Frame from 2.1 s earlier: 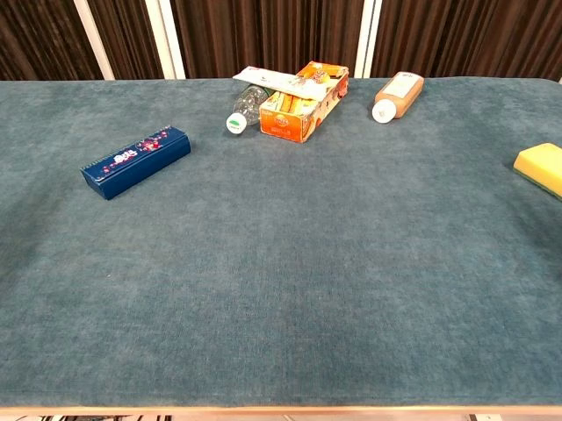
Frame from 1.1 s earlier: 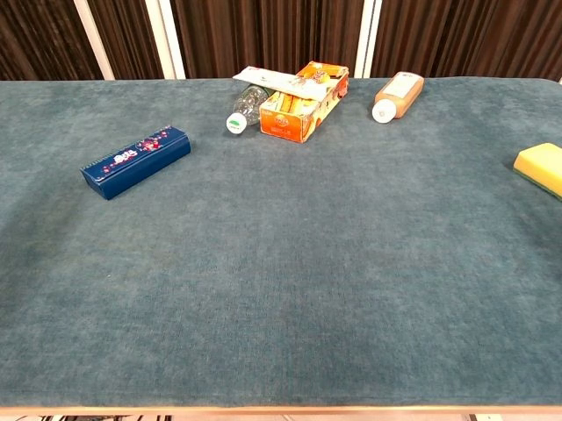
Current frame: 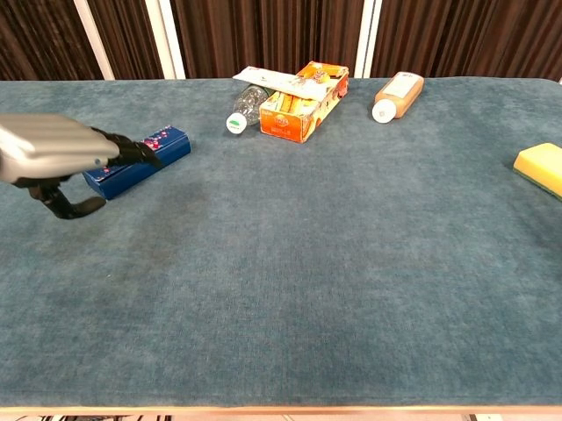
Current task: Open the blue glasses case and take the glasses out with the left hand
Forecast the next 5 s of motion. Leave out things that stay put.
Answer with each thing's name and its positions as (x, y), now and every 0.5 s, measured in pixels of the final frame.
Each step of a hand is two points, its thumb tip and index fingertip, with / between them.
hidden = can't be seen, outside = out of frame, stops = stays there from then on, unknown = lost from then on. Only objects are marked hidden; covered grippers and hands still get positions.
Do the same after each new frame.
blue glasses case: (136, 162) (136, 162) (133, 159) (133, 158) (133, 158) (133, 158) (132, 160) (117, 176) (96, 189) stops
left hand: (104, 201)/(161, 166) (91, 216)/(147, 184) (57, 199)/(109, 164) (47, 169)/(93, 132) (88, 156)/(128, 119) (114, 171)/(150, 135) (115, 179)/(150, 141) (90, 200)/(132, 156) (54, 205)/(97, 152) (43, 189)/(80, 125) (49, 189)/(84, 129)

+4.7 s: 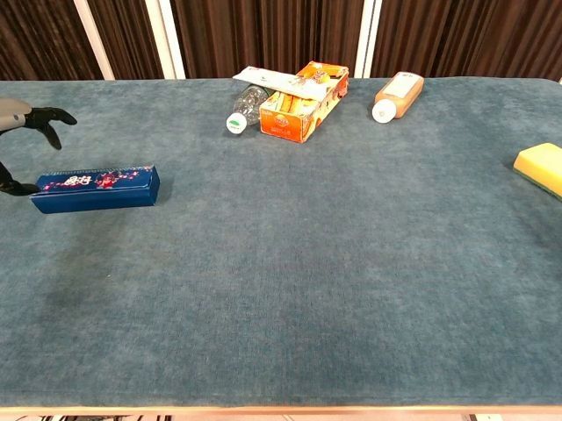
blue glasses case: (96, 189) (96, 189) (96, 189) (96, 189) (96, 189) (98, 186) (101, 185) (102, 184) (103, 183) (107, 176) (108, 177)
left hand: (40, 189)/(76, 123) (55, 189)/(90, 133) (65, 192)/(99, 138) (72, 194)/(106, 141) (74, 193)/(108, 142) (77, 187)/(109, 141) (81, 182)/(112, 139) (81, 174)/(111, 136) (82, 163)/(109, 129) (66, 141)/(87, 104) (47, 143)/(73, 92)

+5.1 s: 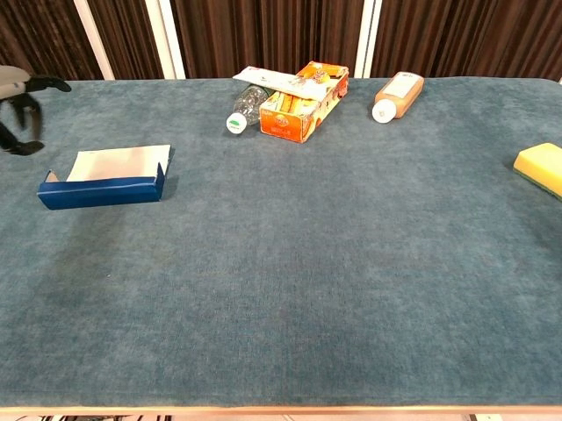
blue glasses case: (108, 177) (108, 178) (108, 178) (101, 186) (80, 218) (100, 231) (104, 233) (101, 235) (90, 249) (86, 254) (85, 254)
wire-framed glasses: hidden hidden hidden hidden (121, 205) (129, 208) (131, 209) (128, 209) (106, 219) (94, 224) (92, 225)
left hand: (43, 145)/(70, 90) (21, 196)/(62, 156) (18, 221)/(59, 182) (17, 243)/(54, 199) (61, 273)/(109, 237) (114, 227)/(158, 189) (120, 199)/(162, 157) (97, 213)/(136, 177) (50, 227)/(89, 193) (30, 224)/(66, 198) (72, 206)/(88, 189)

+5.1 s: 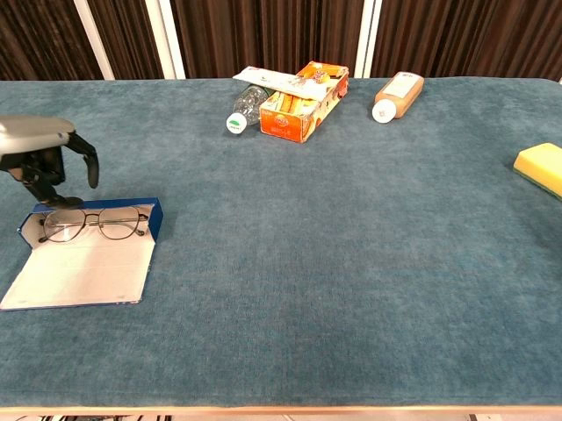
blue glasses case: (85, 254) (85, 254) (85, 254) (85, 255) (82, 249) (72, 218) (51, 193) (42, 198) (46, 203) (55, 206) (55, 206)
wire-framed glasses: (92, 225) (92, 225) (92, 225) (92, 225) (91, 218) (79, 188) (55, 172) (42, 204) (33, 236) stops
left hand: (83, 202)/(94, 187) (92, 205)/(102, 192) (95, 212)/(103, 198) (94, 213)/(101, 199) (93, 206)/(100, 195) (81, 175)/(88, 163) (59, 152)/(65, 140) (53, 159)/(59, 146) (52, 167)/(60, 149) (45, 179)/(63, 139) (35, 192)/(58, 182)

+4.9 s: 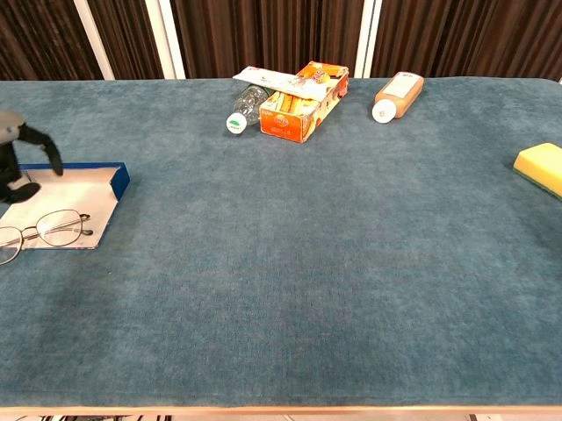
wire-framed glasses: (33, 235) (33, 235) (33, 235) (33, 237) (35, 242) stops
left hand: (40, 186)/(61, 175) (15, 215)/(47, 214) (7, 214)/(40, 211) (28, 221)/(57, 217) (50, 230)/(78, 228) (68, 244)/(98, 241) (72, 243)/(93, 222) (58, 239)/(65, 222) (41, 237)/(44, 223) (38, 240)/(43, 229) (41, 236)/(44, 231)

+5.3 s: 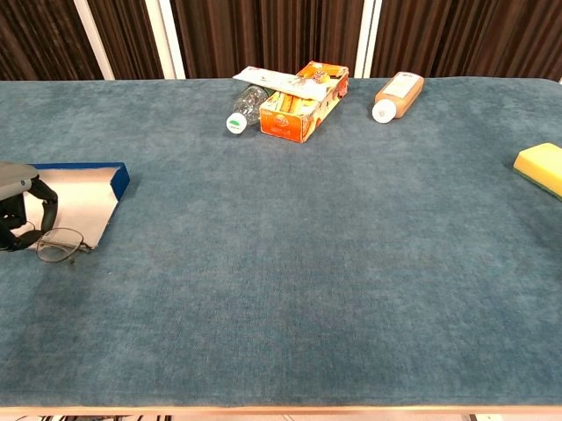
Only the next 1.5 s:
wire-framed glasses: (38, 240) (46, 228) (112, 207) (171, 208)
left hand: (42, 232)/(45, 232) (47, 220)/(50, 219) (110, 200)/(113, 198) (170, 201)/(172, 198)

